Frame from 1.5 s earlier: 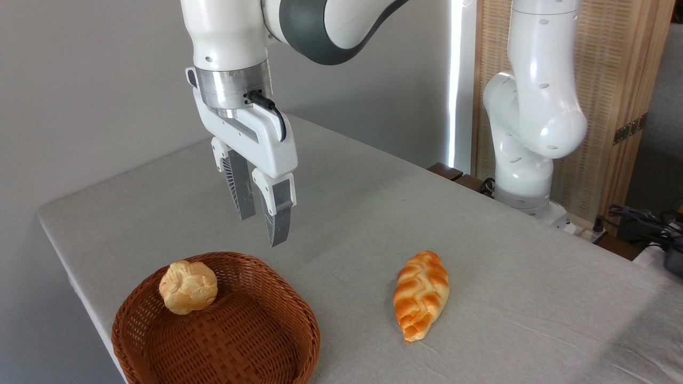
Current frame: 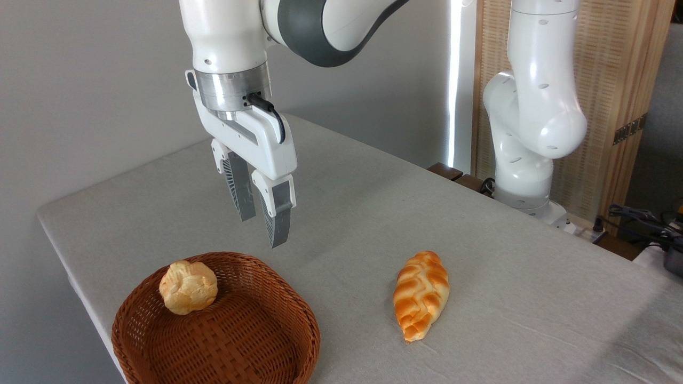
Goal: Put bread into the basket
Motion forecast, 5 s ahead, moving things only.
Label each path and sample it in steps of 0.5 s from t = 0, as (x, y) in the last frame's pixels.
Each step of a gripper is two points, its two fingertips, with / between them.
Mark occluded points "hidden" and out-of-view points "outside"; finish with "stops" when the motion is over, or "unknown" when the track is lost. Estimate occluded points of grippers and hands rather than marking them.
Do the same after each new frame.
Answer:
robot gripper: (246, 220)/(276, 246) (246, 220)/(276, 246) (246, 220)/(276, 246) (274, 225)/(312, 253) (332, 250)/(377, 277) (370, 270)/(418, 296) (383, 278)/(430, 305) (384, 289)/(430, 315) (387, 292)/(430, 318) (393, 295)/(423, 314) (396, 297)/(418, 311)

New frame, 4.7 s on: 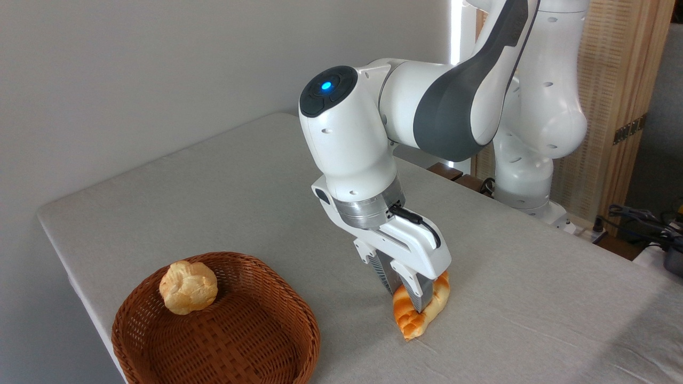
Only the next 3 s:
long braided bread loaf: (420, 295) (419, 294) (381, 278) (318, 261) (262, 271) (233, 300) (205, 329)
robot gripper: (395, 295)/(420, 313) (397, 298)/(416, 310) (359, 276)/(375, 290) (299, 256)/(313, 269) (245, 254)/(262, 271) (219, 260)/(244, 286) (193, 267)/(226, 301)

